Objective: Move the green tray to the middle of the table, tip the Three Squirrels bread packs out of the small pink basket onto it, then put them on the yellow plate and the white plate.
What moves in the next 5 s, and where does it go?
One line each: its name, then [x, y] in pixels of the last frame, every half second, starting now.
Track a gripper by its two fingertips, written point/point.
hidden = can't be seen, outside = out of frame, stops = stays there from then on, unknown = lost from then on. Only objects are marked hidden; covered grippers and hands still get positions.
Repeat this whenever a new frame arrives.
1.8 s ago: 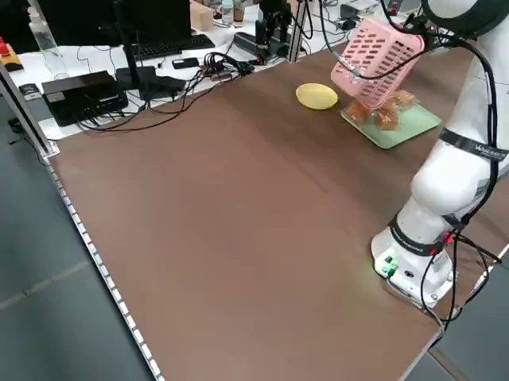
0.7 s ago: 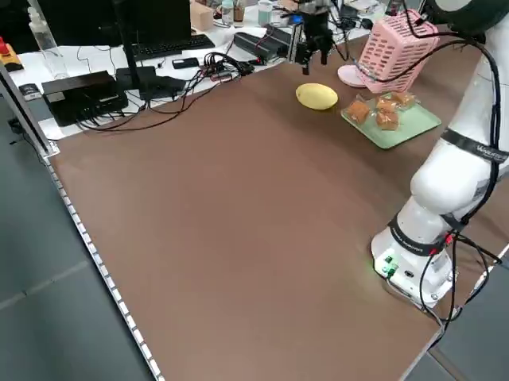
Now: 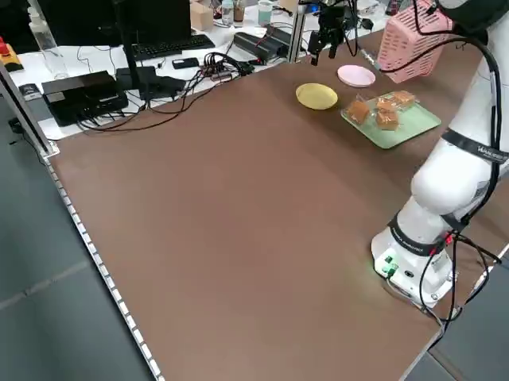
small pink basket: [414, 43] [437, 48] [443, 53] [447, 56] stops
left gripper: [314, 65]/[332, 58] [331, 72]/[348, 66] [353, 74]/[370, 68] [368, 76]/[385, 71] [371, 77]/[390, 73] [375, 78]/[395, 76] [376, 84]/[397, 84] [376, 91]/[398, 93] [377, 98]/[398, 102] stops
right gripper: [428, 14]/[434, 11] [452, 29]/[458, 25] [460, 38]/[466, 34] [465, 44]/[471, 40] [466, 45]/[473, 42] [467, 47]/[474, 44] stops

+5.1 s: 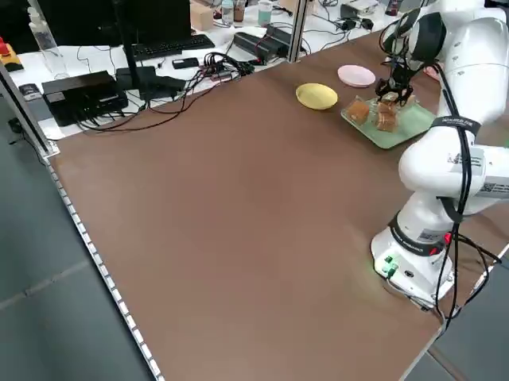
wrapped bread pack: [387, 108] [396, 105] [405, 102] [416, 103] [422, 106] [419, 110] stops
left gripper: [379, 102]/[400, 106] [387, 99]/[405, 101] [396, 97]/[409, 97] [408, 100]/[418, 98] [416, 103]/[423, 100] [417, 104]/[424, 100] [412, 105]/[420, 102] [403, 107]/[415, 103] [397, 110]/[409, 105] [394, 113]/[404, 108] [391, 116]/[400, 112]

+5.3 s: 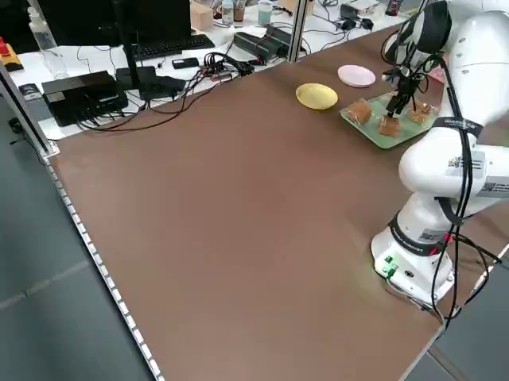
left gripper: [389, 117]/[397, 113] [386, 117]/[396, 113] [386, 119]/[396, 114] [386, 121]/[397, 117] [386, 122]/[397, 121] [383, 113]/[395, 114] [377, 90]/[390, 89] [347, 60]/[362, 58] [325, 46]/[343, 43] [312, 43]/[333, 38] [307, 46]/[327, 40]

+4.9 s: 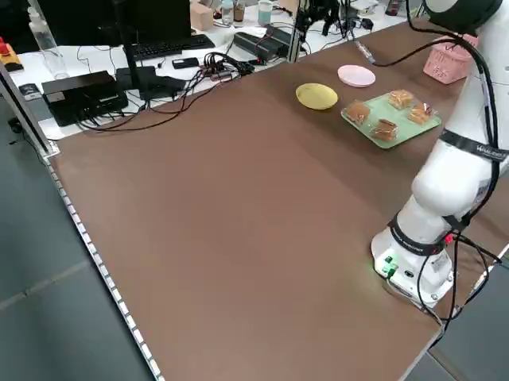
wrapped bread pack: [358, 112] [358, 112] [358, 112] [357, 113] [357, 114] [357, 114] [356, 112] [353, 109] [329, 92] [320, 88] [320, 92]
wrapped bread pack: [401, 99] [401, 99] [401, 99] [401, 99] [402, 100] [404, 101] [405, 101] [404, 101] [390, 74] [376, 61] [362, 56]
left gripper: [302, 41]/[324, 35] [324, 67]/[339, 61] [347, 92]/[354, 87] [355, 106]/[361, 100] [355, 112]/[362, 105] [355, 117]/[361, 110] [354, 116]/[359, 110] [352, 112]/[356, 106] [325, 94]/[330, 88] [314, 89]/[320, 83] [315, 93]/[321, 87]
right gripper: outside outside [391, 73]/[408, 71] [392, 80]/[409, 78] [393, 91]/[410, 90] [394, 98]/[411, 96] [395, 99]/[410, 96] [395, 98]/[408, 94] [383, 71]/[395, 66] [370, 57]/[381, 53] [356, 52]/[367, 48]

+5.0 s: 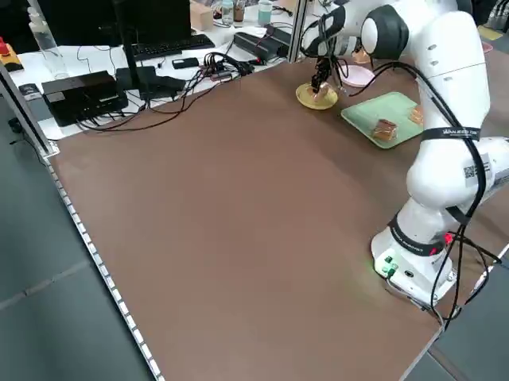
wrapped bread pack: [385, 130] [385, 130] [385, 130] [385, 130] [385, 130] [385, 130] [385, 131] [385, 131] [382, 126] [378, 119] [359, 107]
wrapped bread pack: [362, 56] [360, 61] [359, 67] [357, 73] stops
left gripper: [315, 93]/[321, 87] [314, 91]/[320, 84] [312, 89]/[320, 82] [311, 87]/[320, 79] [343, 97]/[349, 91] [370, 108]/[374, 102] [376, 119]/[381, 113] [383, 130]/[388, 123] [380, 129]/[385, 122] [374, 125]/[380, 118] [355, 113]/[361, 106]
right gripper: [356, 52]/[367, 48] [355, 57]/[366, 54] [354, 63]/[365, 60] [353, 68]/[364, 66] [353, 68]/[366, 66] [358, 71]/[372, 70] [382, 87]/[397, 84] [406, 102]/[422, 99] [413, 108]/[429, 104] [416, 111]/[431, 108] [416, 115]/[430, 112]

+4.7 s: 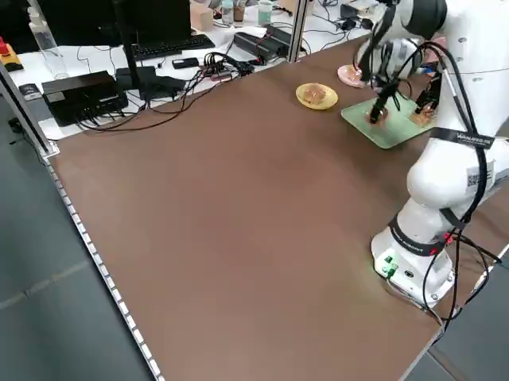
wrapped bread pack: [376, 116] [348, 100] [321, 85] [318, 83] stops
left gripper: [372, 123]/[378, 117] [344, 106]/[349, 100] [315, 89]/[321, 83] [312, 87]/[318, 81] [309, 85]/[315, 79] stops
right gripper: [417, 113]/[432, 110] [415, 116]/[429, 113] [413, 119]/[426, 117] [412, 118]/[426, 116] [412, 117]/[425, 115] [412, 116]/[424, 115] [412, 116]/[424, 114] [412, 115]/[423, 113] [411, 112]/[421, 110] [406, 103]/[415, 100] [391, 73]/[400, 70]

